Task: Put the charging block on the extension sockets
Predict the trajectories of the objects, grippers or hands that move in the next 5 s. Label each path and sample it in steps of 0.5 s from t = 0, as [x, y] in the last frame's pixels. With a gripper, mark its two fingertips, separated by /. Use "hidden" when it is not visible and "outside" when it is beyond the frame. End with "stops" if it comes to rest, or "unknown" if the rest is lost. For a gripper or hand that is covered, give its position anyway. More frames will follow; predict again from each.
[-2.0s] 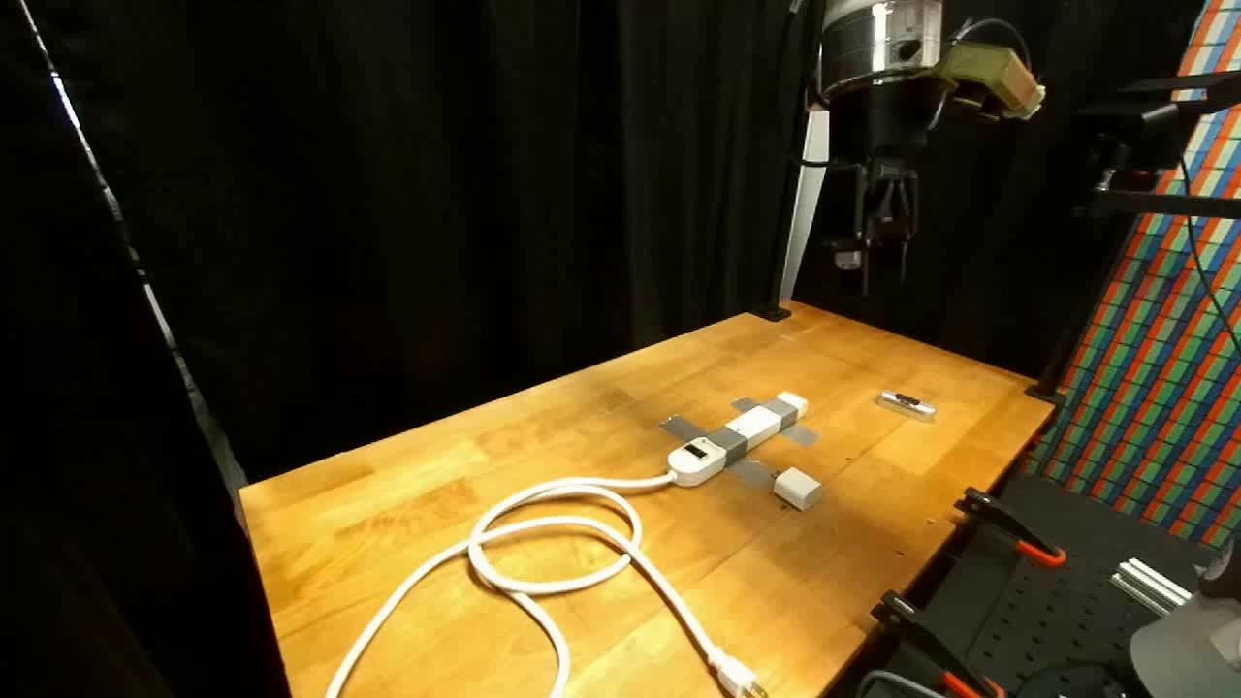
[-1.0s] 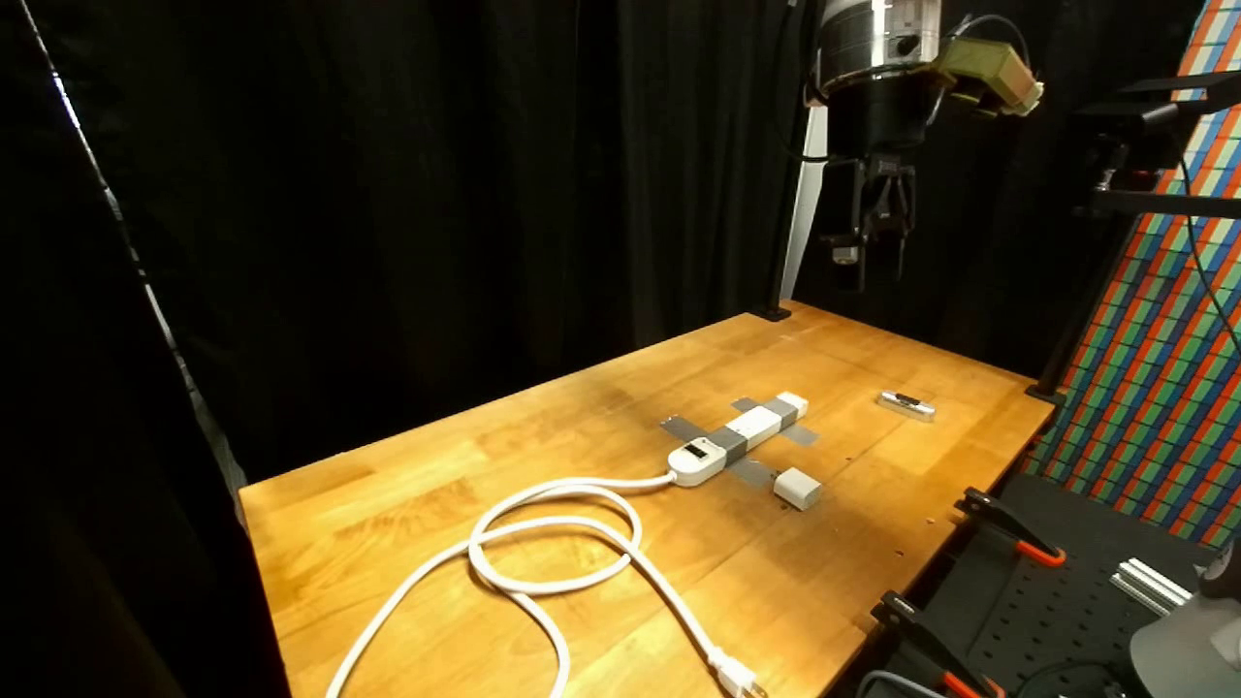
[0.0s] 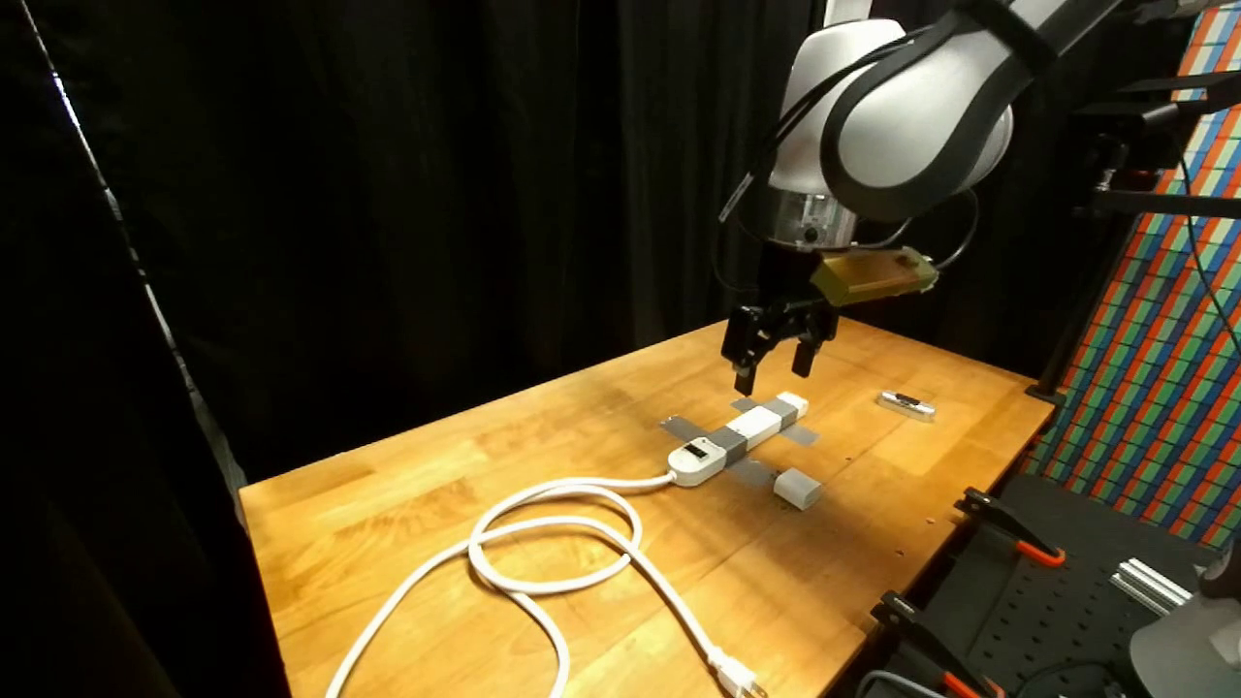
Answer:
white charging block: [797, 489] [797, 489] [797, 489] [798, 489] [799, 489] [801, 489] [821, 458] [815, 381] [805, 341] [799, 325] [805, 341]
gripper: [796, 374]/[744, 391] [821, 408]/[770, 431] [833, 439]/[784, 465] [833, 457]/[787, 484] [824, 474]/[783, 501] [815, 489]/[794, 505] [843, 469]/[826, 490] [826, 370]/[814, 394] [816, 313]/[815, 333] [806, 307]/[811, 325] [807, 327]/[817, 340]

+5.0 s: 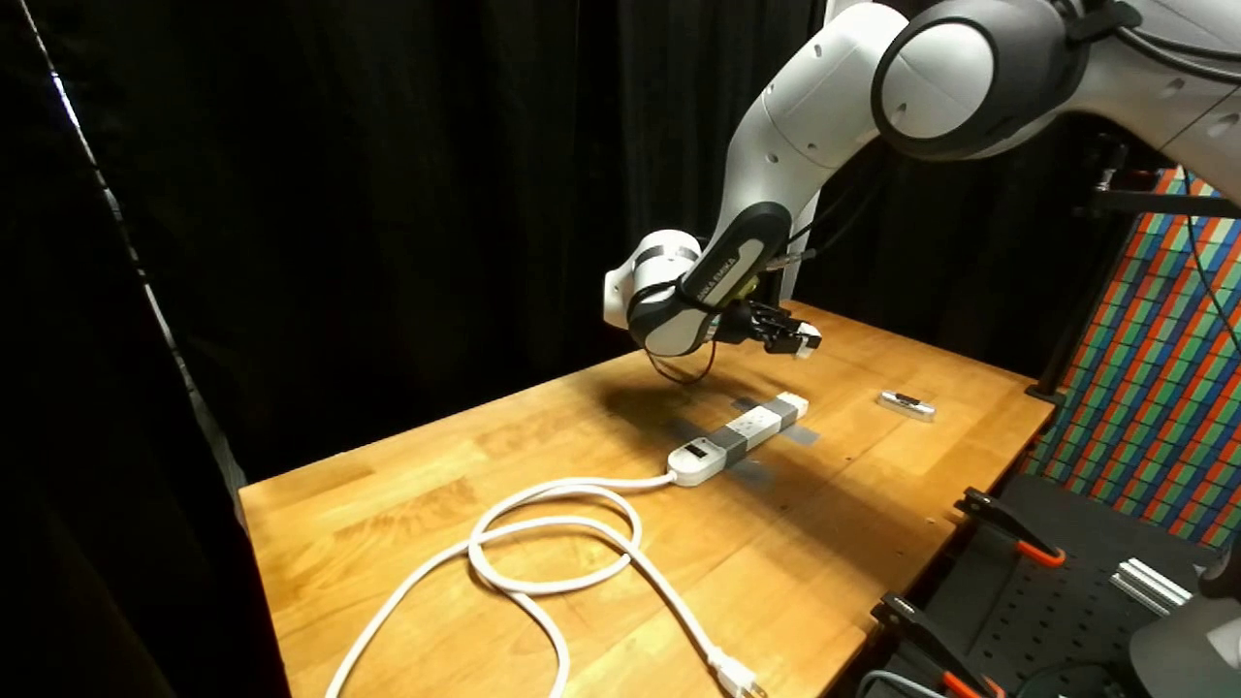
white charging block: [805, 341] [805, 365] [815, 382] [814, 390] [814, 392] [814, 393] [812, 396] [793, 423] [795, 427] [795, 411] [799, 382]
gripper: [807, 327]/[817, 340] [806, 351]/[819, 361] [815, 370]/[829, 380] [814, 378]/[828, 387] [813, 378]/[828, 388] [812, 378]/[827, 387] [810, 382]/[827, 391] [792, 408]/[809, 418] [795, 410]/[810, 426] [797, 402]/[809, 420] [801, 368]/[811, 385]

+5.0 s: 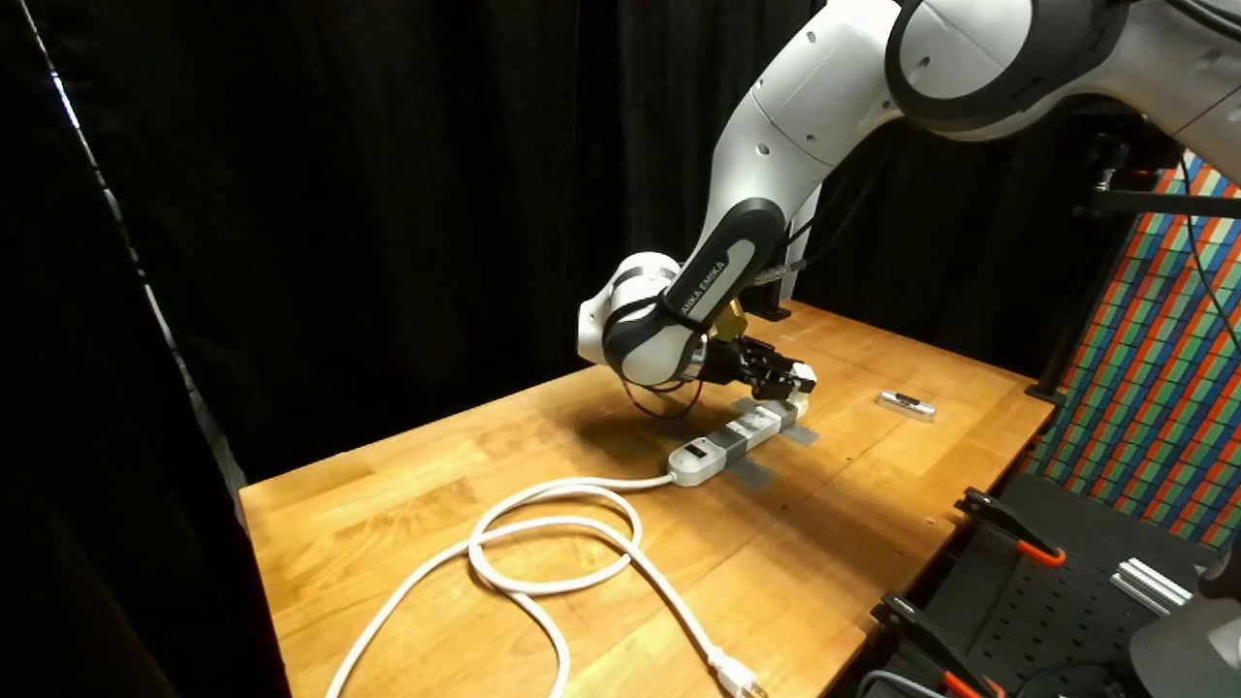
gripper: [801, 368]/[811, 385] [812, 342]/[822, 356] [820, 357]/[829, 372] [817, 372]/[825, 387] [816, 375]/[825, 389] [817, 377]/[825, 391] [819, 374]/[827, 390] [822, 368]/[829, 384] [826, 364]/[831, 381] [823, 365]/[829, 381] [817, 370]/[823, 383]

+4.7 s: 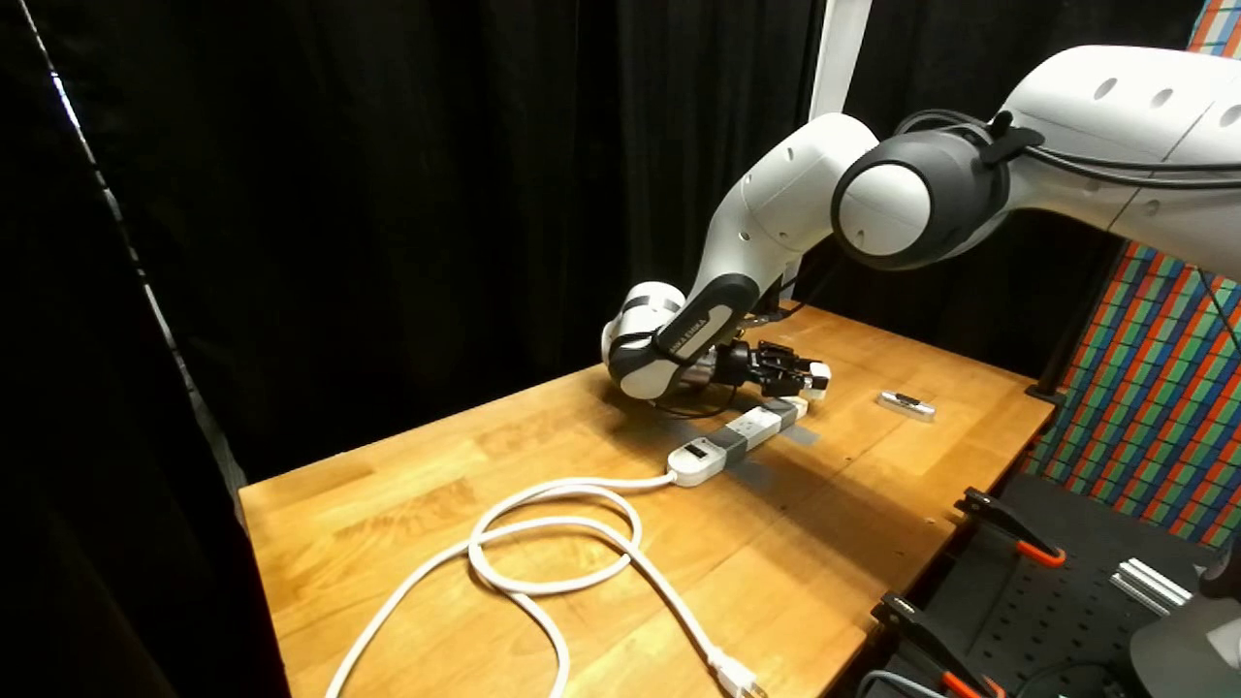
white charging block: [814, 380] [810, 384] [805, 388] [799, 392] [789, 396] [783, 398] [778, 398] [760, 392] [741, 387] [775, 389] [787, 382]
gripper: [821, 367]/[826, 382] [817, 372]/[822, 384] [812, 376]/[817, 387] [805, 375]/[811, 387] [790, 382]/[796, 394] [787, 383]/[794, 395] [784, 387]/[791, 398] [744, 394]/[754, 401] [728, 380]/[745, 380] [766, 385]/[786, 380] [779, 380]/[804, 374]

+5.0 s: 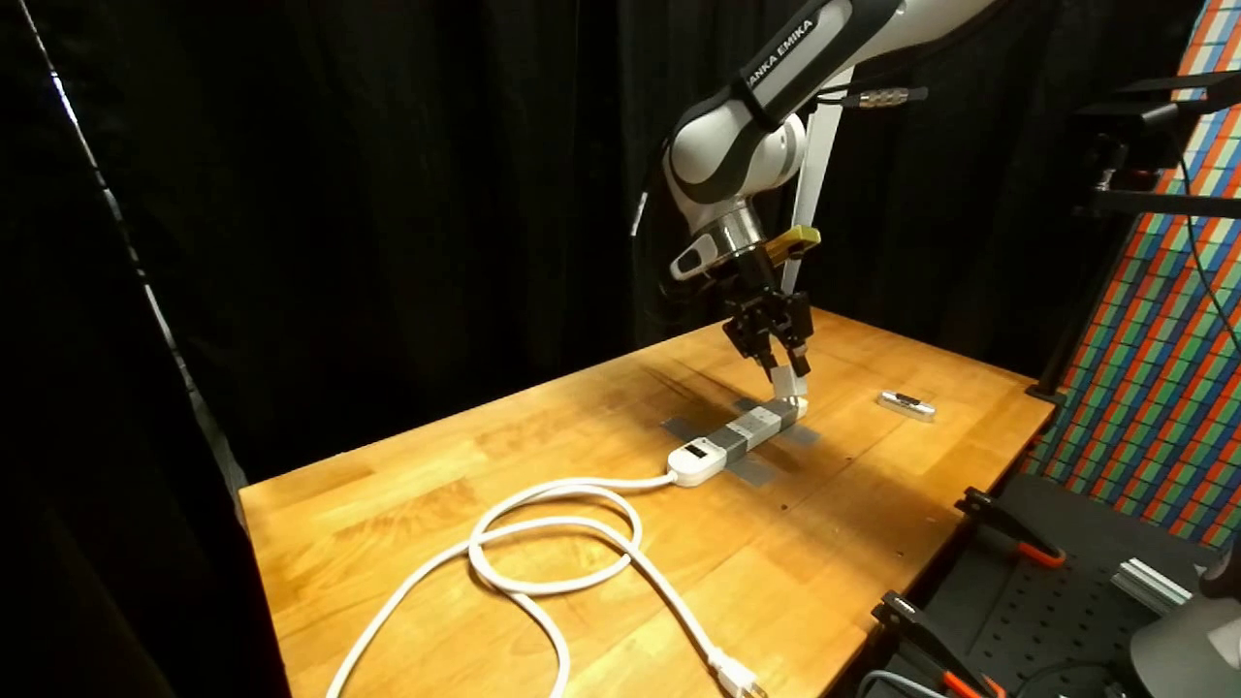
white charging block: [787, 382] [784, 384] [771, 389] [737, 392] [726, 384] [745, 390] [750, 397] stops
gripper: [779, 380]/[804, 374] [774, 381]/[802, 377] [770, 385]/[798, 382] [720, 389]/[744, 393] [719, 374]/[742, 381] [739, 381]/[760, 389] [744, 391]/[764, 399] [743, 391]/[764, 401] stops

